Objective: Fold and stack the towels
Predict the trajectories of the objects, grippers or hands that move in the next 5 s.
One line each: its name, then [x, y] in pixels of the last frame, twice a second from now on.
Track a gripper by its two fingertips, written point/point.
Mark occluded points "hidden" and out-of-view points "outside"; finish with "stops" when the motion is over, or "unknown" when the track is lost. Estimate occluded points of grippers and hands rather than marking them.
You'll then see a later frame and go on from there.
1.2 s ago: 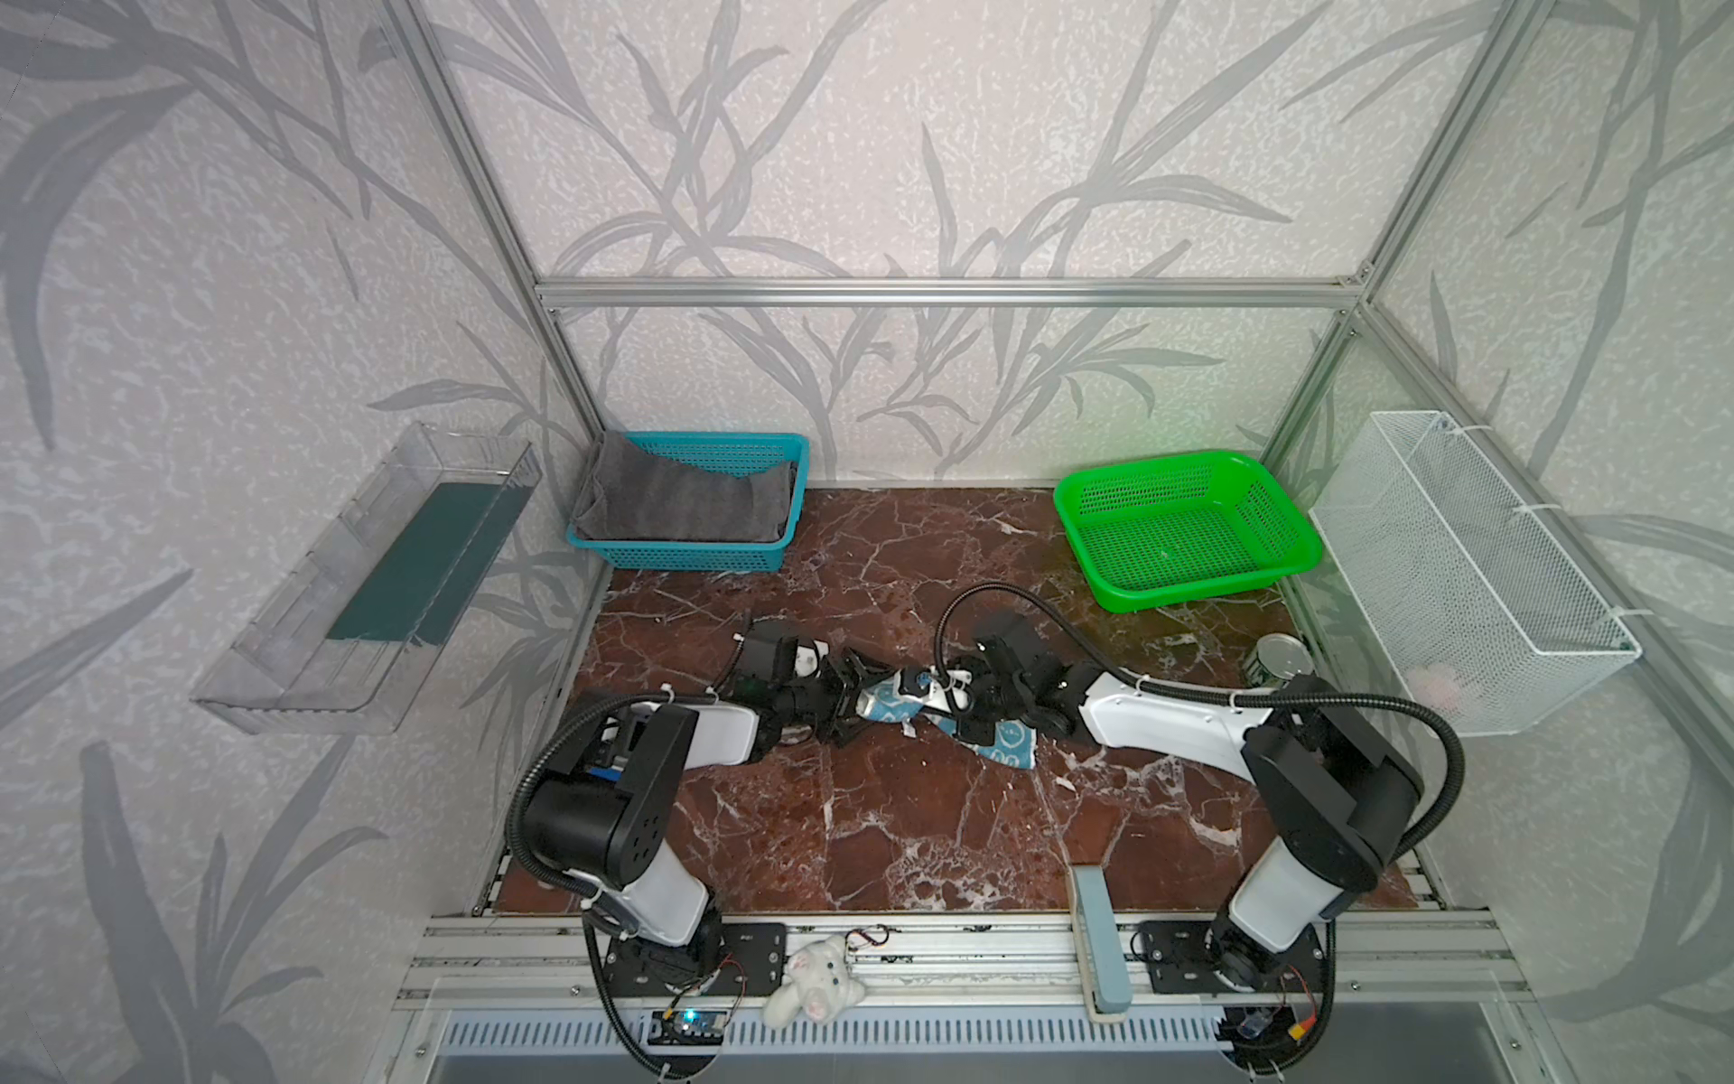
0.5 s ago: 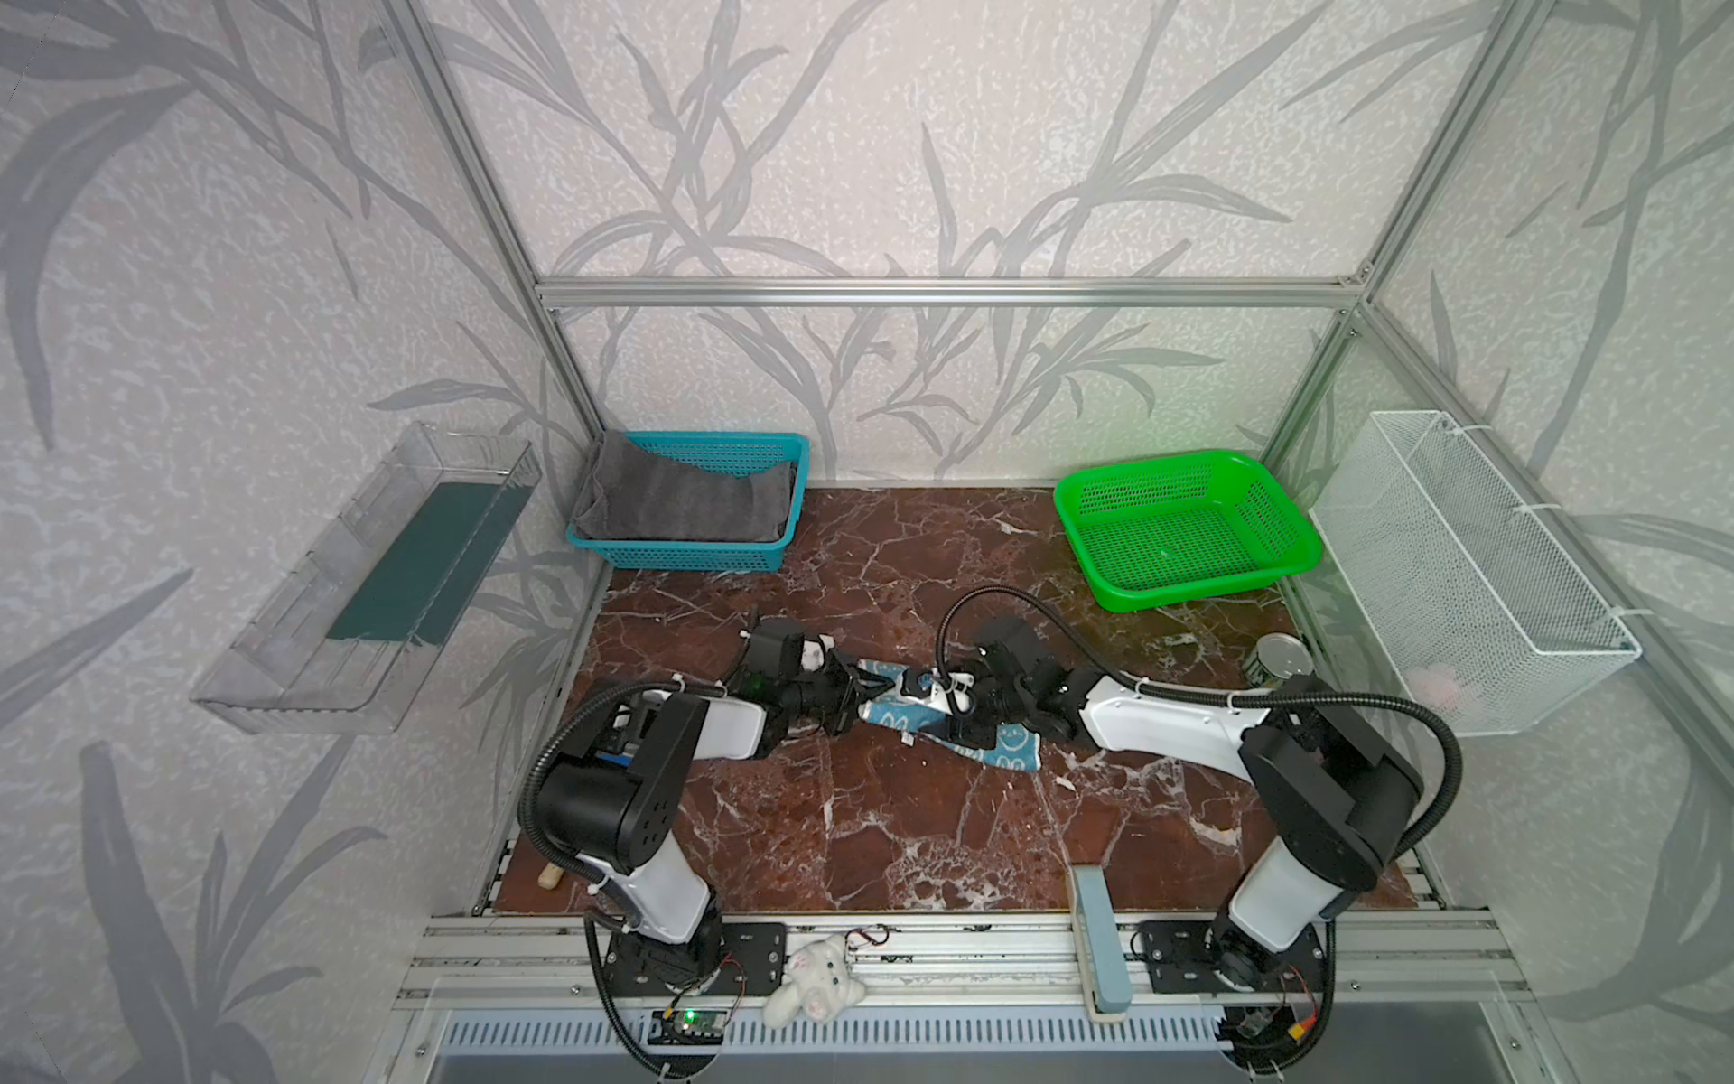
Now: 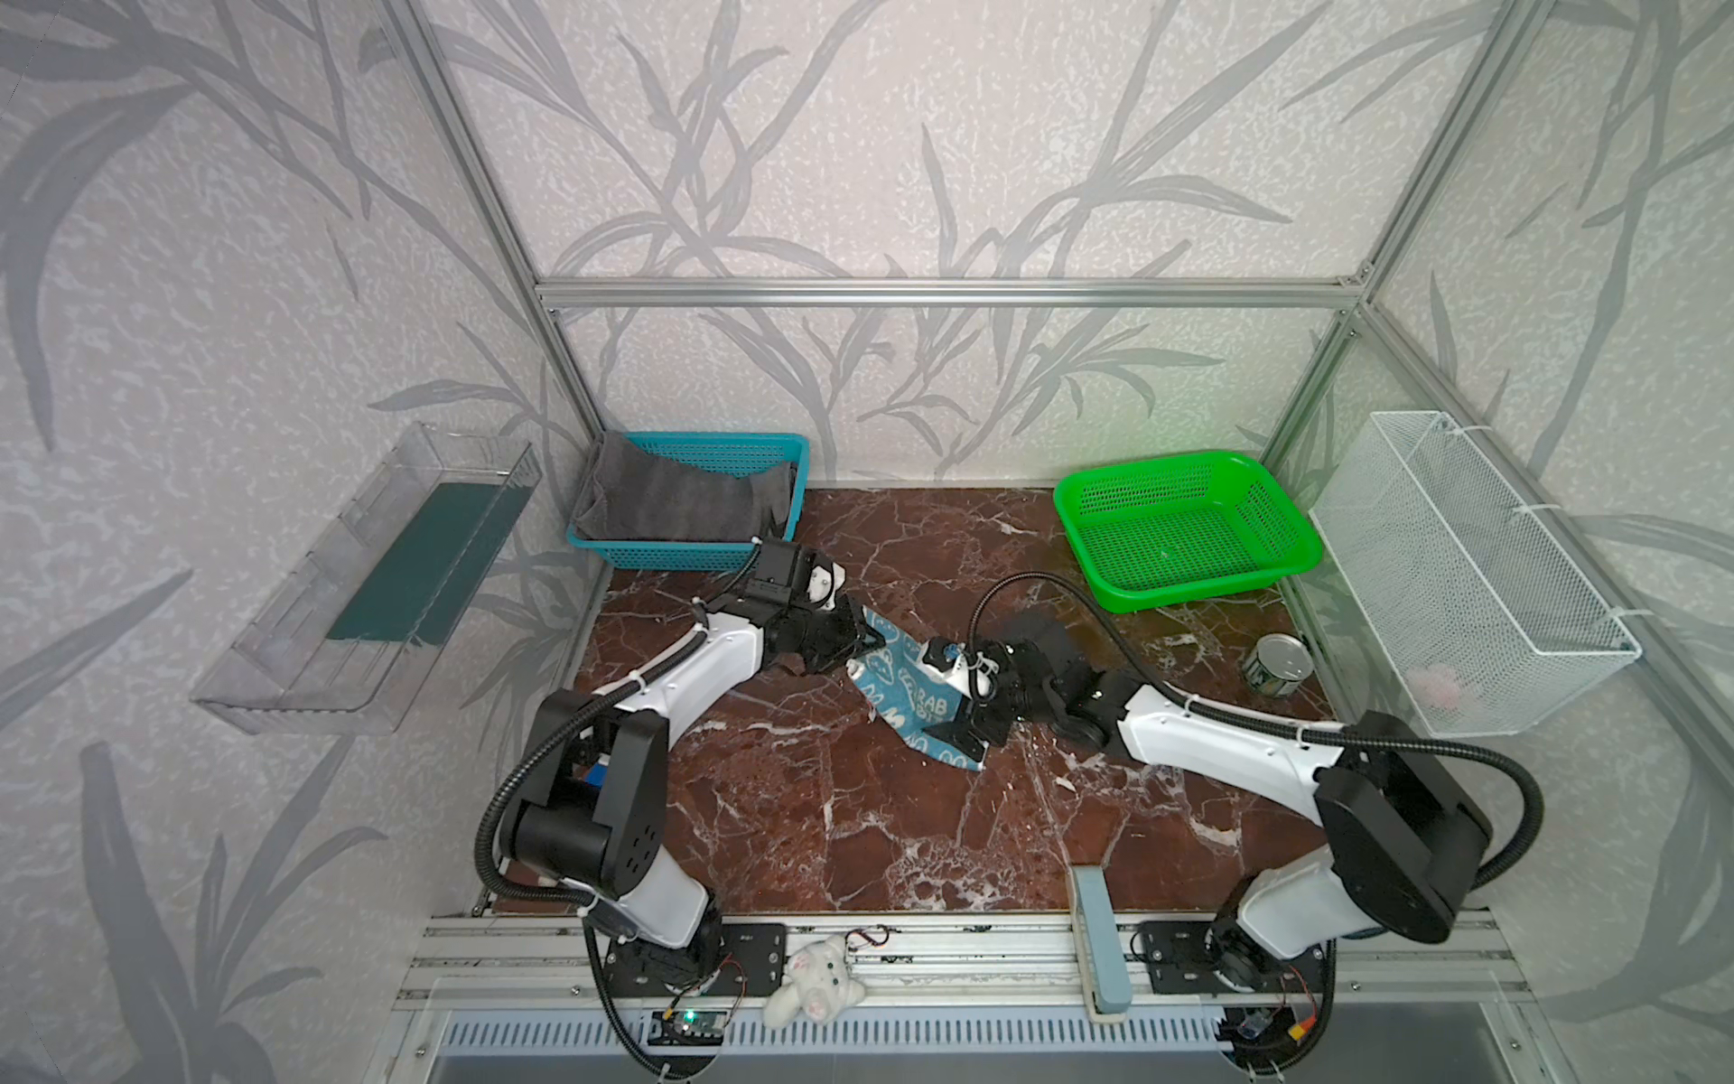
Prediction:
blue patterned towel: [916, 691] [898, 640] [863, 567] [820, 528] [791, 508] [778, 504] [753, 500] [735, 502] [718, 507] stops
robot's left gripper: [883, 643]/[885, 642] [875, 574]/[878, 573] [852, 496]/[855, 496] [799, 468]/[801, 468] [748, 456]/[750, 456] [722, 454]/[724, 455] [694, 469]/[696, 470] [667, 479]/[678, 483] [634, 470]/[692, 486] [721, 416]/[783, 443] [690, 495]/[771, 508]
robot's right gripper: [927, 729]/[951, 664] [945, 732]/[983, 678] [948, 702]/[993, 649] [935, 672]/[984, 618] [927, 670]/[974, 616] [913, 653]/[960, 598] [906, 649]/[952, 594] [904, 646]/[951, 591] [906, 644]/[954, 590] [949, 625]/[1006, 578] [1081, 577]/[1154, 549]

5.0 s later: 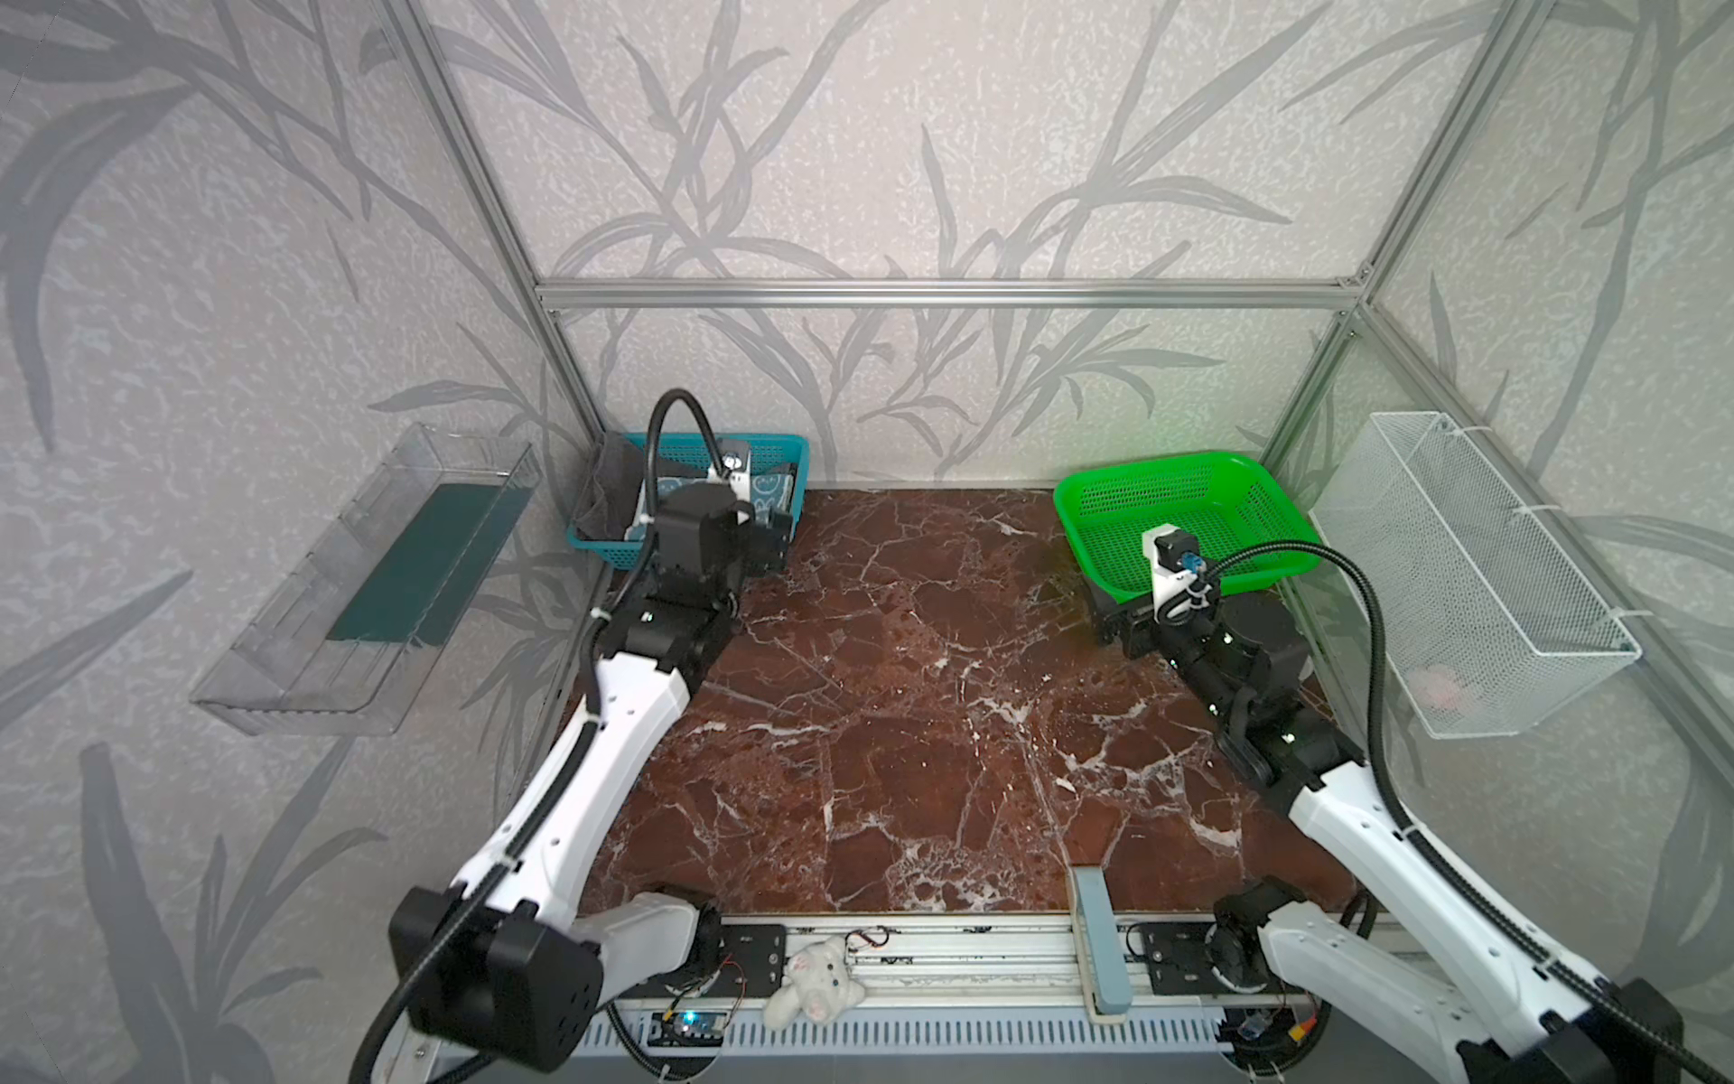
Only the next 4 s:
robot's left gripper: [690, 495]/[771, 508] [697, 630]/[772, 628] [683, 661]/[756, 649] [675, 661]/[746, 647] [666, 646]/[734, 630] stops
robot's right gripper: [1081, 577]/[1154, 549] [1130, 578]/[1205, 571] [1135, 652]/[1187, 658] [1110, 640]/[1177, 633] stops

